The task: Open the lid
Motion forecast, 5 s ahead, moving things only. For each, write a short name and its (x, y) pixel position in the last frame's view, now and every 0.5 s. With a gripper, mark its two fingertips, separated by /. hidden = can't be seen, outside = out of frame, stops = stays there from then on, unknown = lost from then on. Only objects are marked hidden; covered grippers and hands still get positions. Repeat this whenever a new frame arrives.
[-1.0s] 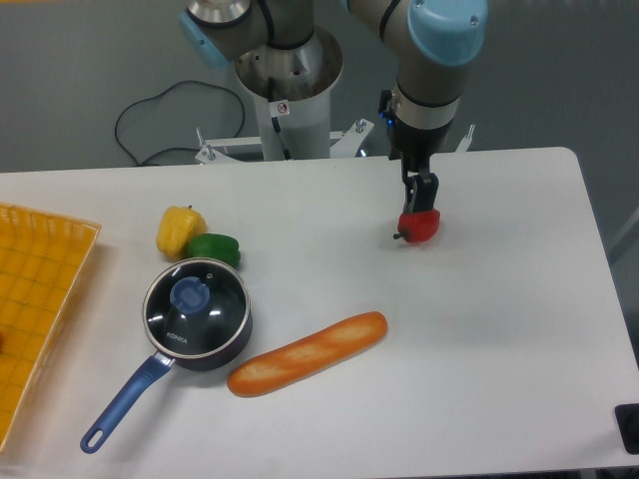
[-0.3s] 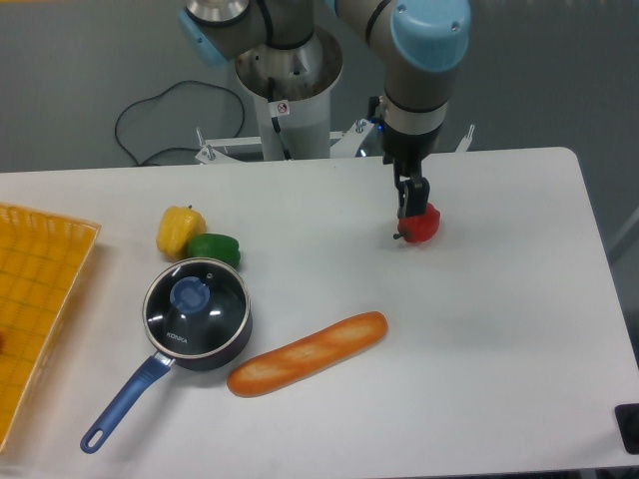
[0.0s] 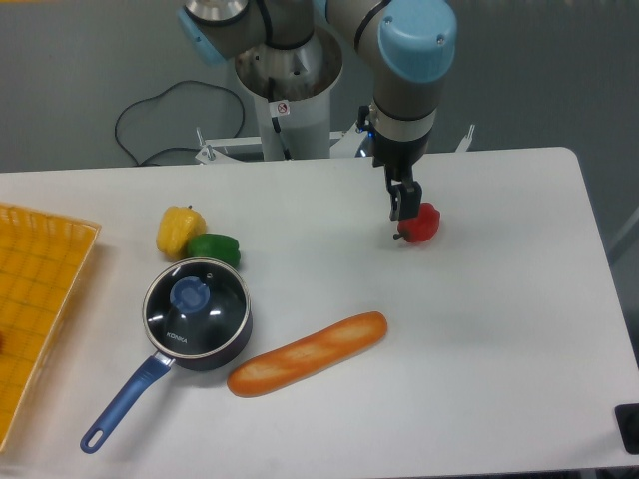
gripper: (398, 216)/(381, 167) (379, 225)/(352, 179) (353, 258)/(311, 220) (328, 269)/(286, 232) (284, 289)/(239, 261) (248, 294)/(203, 267) (222, 301)/(179, 273) (214, 313)/(171, 285) (214, 317)/(173, 287) (214, 317)/(174, 287) (211, 312)/(172, 282)

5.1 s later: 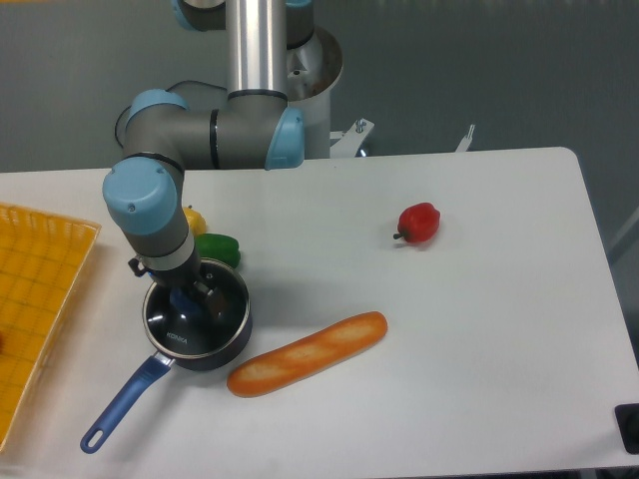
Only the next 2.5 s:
glass pot lid with blue knob: (197, 308) (195, 309) (196, 309) (201, 310) (214, 311) (232, 313)
gripper: (210, 312)/(171, 282) (204, 308)/(177, 288) (203, 308)/(179, 289) (206, 307)/(182, 289) (219, 308)/(195, 288) (243, 312)/(221, 290)

